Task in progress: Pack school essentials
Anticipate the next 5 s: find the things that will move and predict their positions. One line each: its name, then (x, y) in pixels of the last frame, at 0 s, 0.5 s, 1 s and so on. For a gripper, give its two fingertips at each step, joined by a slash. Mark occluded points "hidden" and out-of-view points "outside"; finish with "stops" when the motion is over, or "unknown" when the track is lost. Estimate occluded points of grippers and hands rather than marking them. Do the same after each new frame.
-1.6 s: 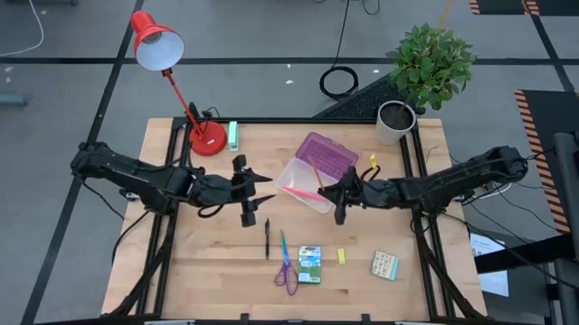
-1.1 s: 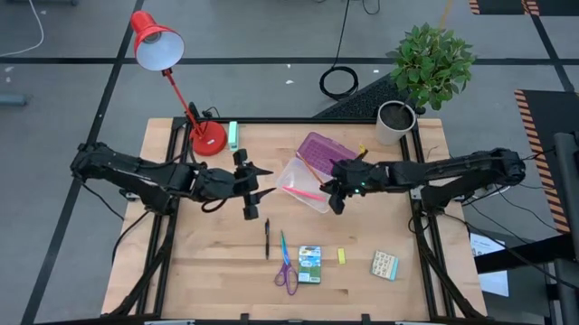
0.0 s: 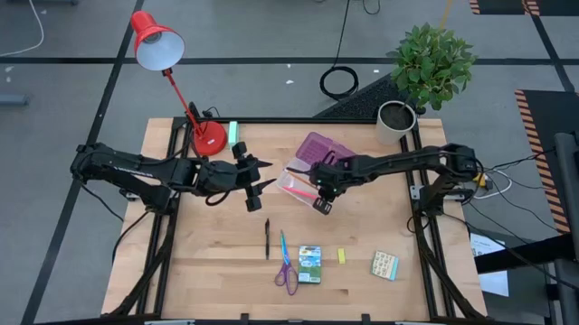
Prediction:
robot's left gripper: (273, 164)/(277, 178) (273, 164)/(277, 178) (273, 164)/(277, 178) (273, 167)/(277, 181) (279, 198)/(280, 212) (280, 256)/(276, 270) (276, 271)/(271, 284) (269, 244)/(275, 256) (267, 243)/(275, 251) stops
robot's right gripper: (321, 194)/(322, 193) (322, 195)/(323, 194) (320, 198)/(322, 194) (320, 204)/(322, 200) (324, 215)/(325, 209) (319, 228)/(319, 223) (320, 237)/(320, 232) stops

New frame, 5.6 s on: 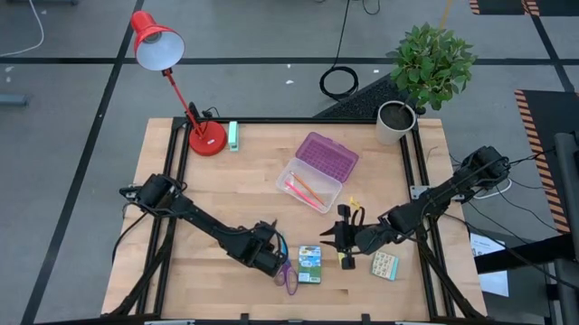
black pen: (269, 238) (271, 238) (273, 223) (275, 208) (280, 197) (289, 193) (286, 188) (284, 184) (287, 181) stops
robot's left gripper: (266, 244)/(269, 246) (265, 243)/(267, 245) (270, 232)/(271, 234) (269, 217)/(270, 219) (274, 200)/(275, 203) (290, 199)/(290, 202) (284, 193)/(284, 195) (287, 192)/(287, 194) (289, 187)/(289, 189) (291, 182)/(291, 185) (291, 182)/(291, 184)
robot's right gripper: (320, 241)/(320, 235) (321, 242)/(321, 237) (321, 242)/(321, 237) (320, 242)/(320, 237) (309, 238)/(309, 232) (304, 220)/(304, 214) (300, 208)/(301, 194) (296, 201)/(296, 186) (288, 198)/(289, 185) (288, 197)/(288, 184) (287, 193)/(287, 184)

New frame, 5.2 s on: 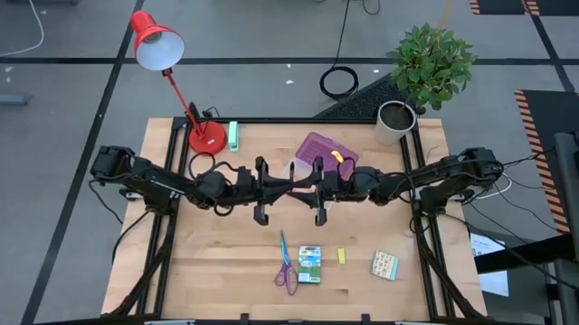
black pen: (291, 178) (293, 181) (302, 183) (303, 180) (291, 175) (299, 173) (300, 175) (303, 183) (304, 190) (301, 193) (299, 194)
robot's left gripper: (293, 182)/(294, 185) (294, 182)/(294, 187) (291, 174)/(295, 189) (275, 177)/(277, 193) (270, 186)/(271, 201) stops
robot's right gripper: (287, 192)/(287, 186) (287, 191)/(287, 189) (302, 192)/(302, 190) (309, 189)/(309, 187) (297, 186)/(297, 184) (311, 184)/(312, 182) (314, 187)/(314, 185) (316, 191)/(317, 189) (313, 194)/(316, 189) (312, 196)/(314, 190) (314, 214)/(315, 207)

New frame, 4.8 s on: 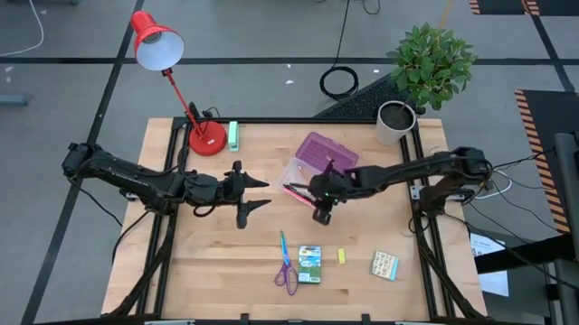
robot's left gripper: (270, 185)/(272, 200) (270, 185)/(272, 200) (268, 198)/(268, 214) (281, 224)/(278, 240) (287, 244)/(278, 255) (290, 244)/(278, 250) (291, 243)/(279, 250) (284, 244)/(278, 248) (277, 241)/(274, 245) (270, 242)/(267, 246) (278, 244)/(271, 255)
robot's right gripper: (312, 203)/(314, 197) (319, 231)/(320, 224) (324, 247)/(324, 239) (327, 249)/(327, 241) (328, 251)/(327, 244) (335, 255)/(334, 248) stops

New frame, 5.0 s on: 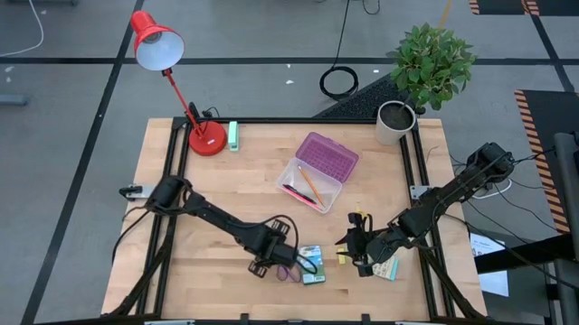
purple-handled scissors: (283, 256) (283, 256) (285, 254) (286, 251) (284, 248) (283, 245) (287, 236) (298, 216) (309, 196) (319, 188) (327, 187)
robot's left gripper: (278, 244)/(271, 255) (275, 246)/(272, 252) (274, 246)/(272, 250) (274, 246)/(272, 250) (272, 244)/(270, 248) (269, 243)/(268, 247) (277, 237)/(275, 241) (292, 216)/(290, 220) (303, 186)/(303, 190) (309, 184)/(309, 188) (319, 184)/(319, 188)
robot's right gripper: (337, 253)/(336, 245) (336, 253)/(335, 245) (336, 253)/(335, 246) (336, 253)/(335, 246) (336, 254)/(335, 246) (336, 253)/(335, 246) (336, 254)/(335, 246) (345, 254)/(344, 246) (356, 249)/(354, 241) stops

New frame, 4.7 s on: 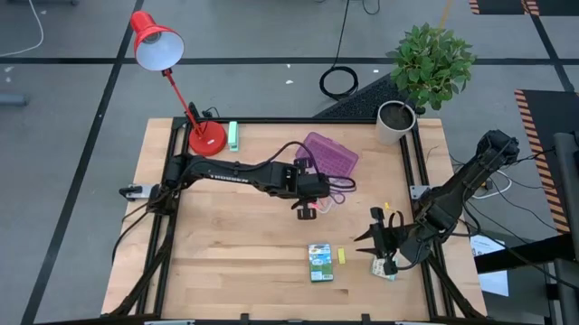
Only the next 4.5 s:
purple-handled scissors: (325, 188) (329, 187) (317, 180) (312, 179) (312, 184) stops
robot's left gripper: (315, 185)/(316, 189) (319, 183)/(319, 187) (308, 179)/(308, 182) (306, 180)/(306, 184) (305, 178)/(305, 185) (304, 185)/(305, 192) (310, 234)/(310, 240) (308, 270)/(308, 276) (296, 290)/(296, 296) (302, 291)/(303, 298)
robot's right gripper: (357, 249)/(355, 241) (357, 249)/(356, 241) (357, 249)/(356, 241) (357, 249)/(356, 241) (357, 249)/(356, 241) (357, 249)/(356, 241) (350, 248)/(349, 240) (333, 252)/(333, 245) (324, 295)/(324, 286) (338, 299)/(336, 289)

